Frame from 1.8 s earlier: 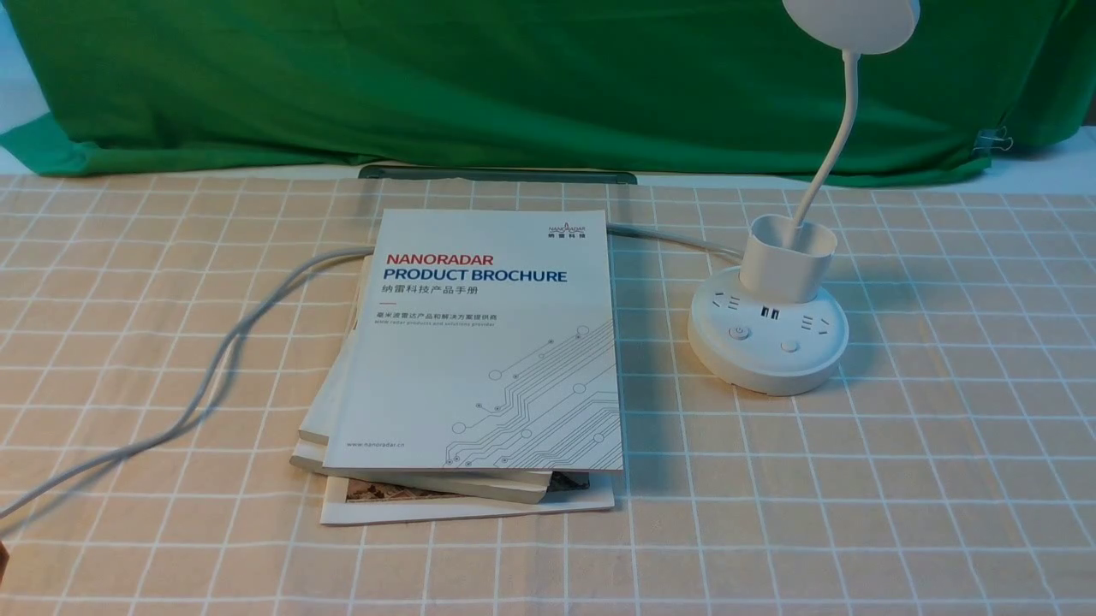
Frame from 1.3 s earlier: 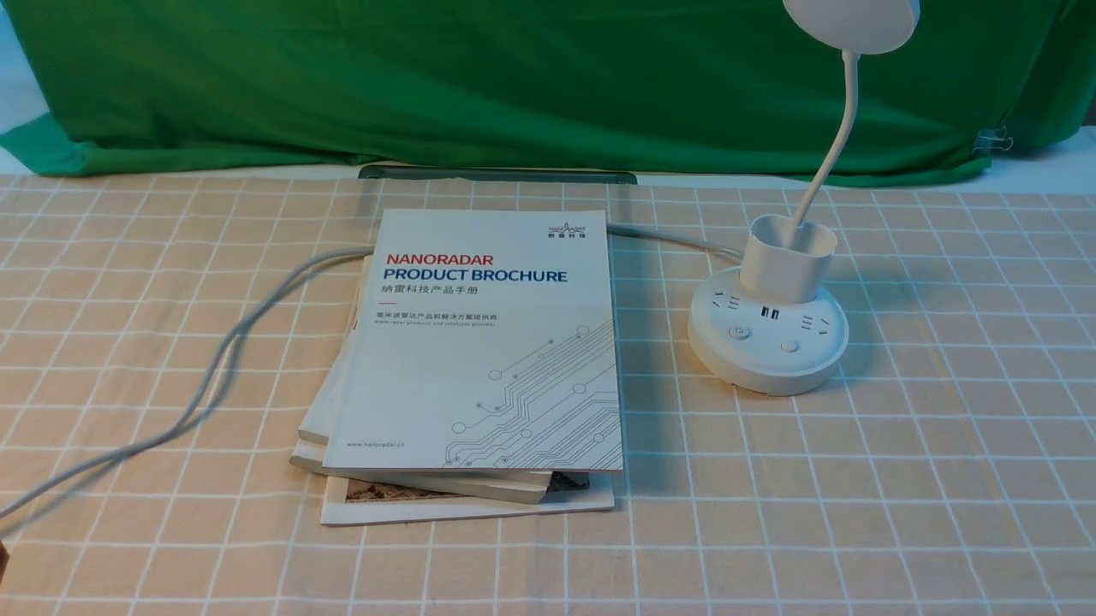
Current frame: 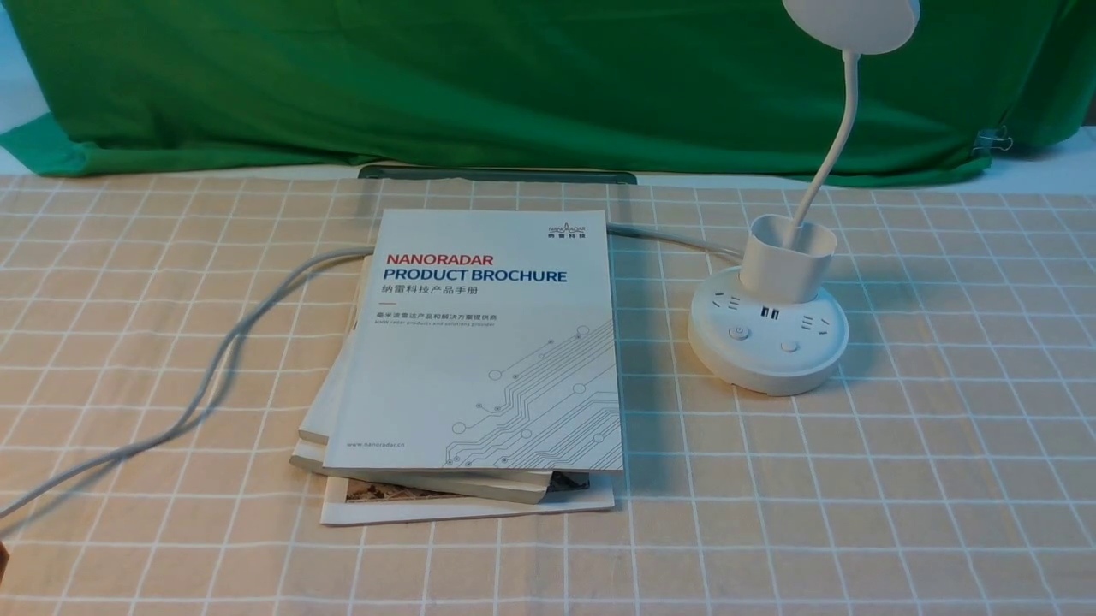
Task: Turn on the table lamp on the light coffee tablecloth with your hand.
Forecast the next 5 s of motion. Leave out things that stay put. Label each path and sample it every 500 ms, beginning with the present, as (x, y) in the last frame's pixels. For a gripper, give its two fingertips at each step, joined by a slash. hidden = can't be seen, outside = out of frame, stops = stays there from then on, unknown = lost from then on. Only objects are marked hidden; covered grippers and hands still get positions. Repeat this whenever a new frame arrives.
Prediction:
robot's right gripper: outside (1058, 288)/(1062, 286) (867, 321)/(870, 320) (803, 334)/(806, 333) (802, 337)/(805, 336) (802, 333)/(805, 332) (803, 326)/(806, 325) (789, 324)/(792, 323) (787, 331)/(790, 330) (788, 325)/(791, 324) (792, 312)/(795, 311)

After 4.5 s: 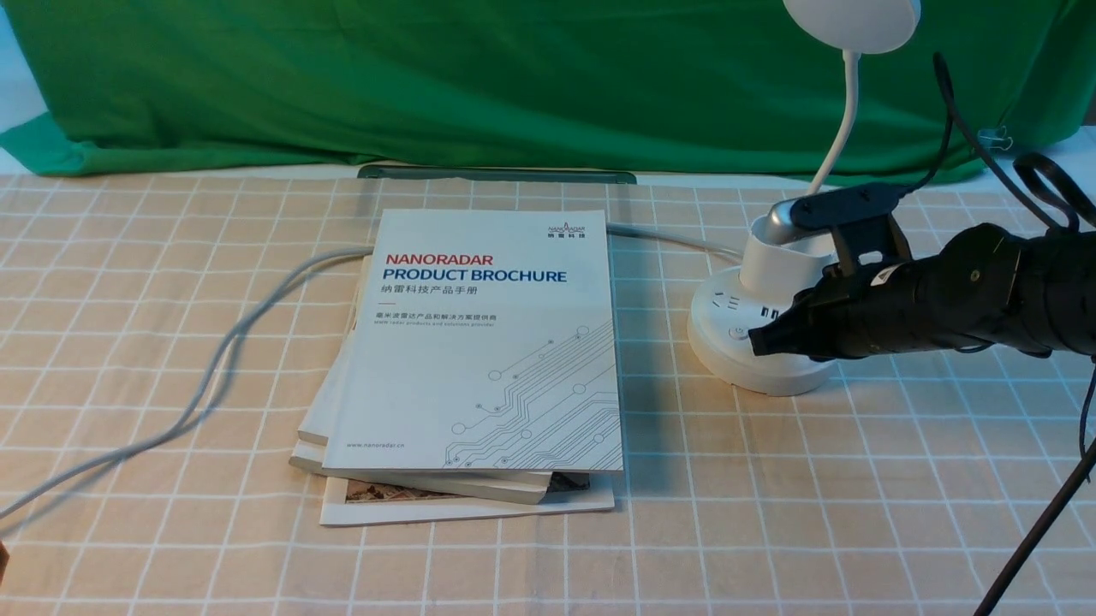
robot's right gripper: (788, 325)/(791, 324) (792, 312)/(795, 311) (787, 332)/(790, 331) (787, 331)/(790, 330) (793, 308)/(796, 307) (800, 333)/(803, 332) (800, 332)/(803, 331) (788, 340)/(790, 339) (772, 335)/(774, 335) (846, 264)/(850, 263) outside

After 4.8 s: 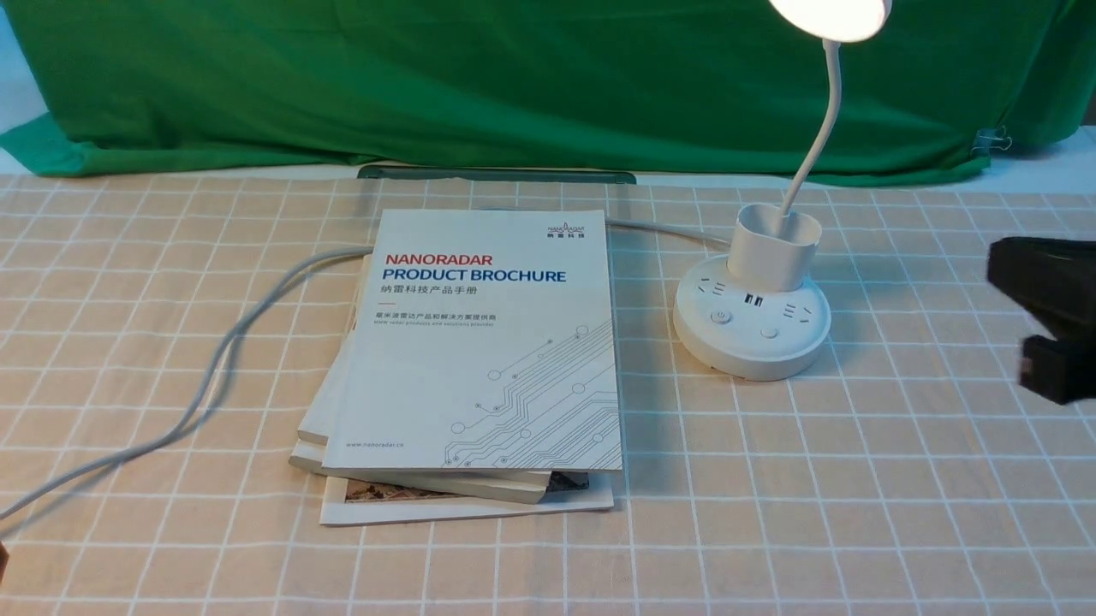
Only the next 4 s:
robot's right gripper: (1000, 251)/(1006, 250) outside outside outside outside outside outside stops

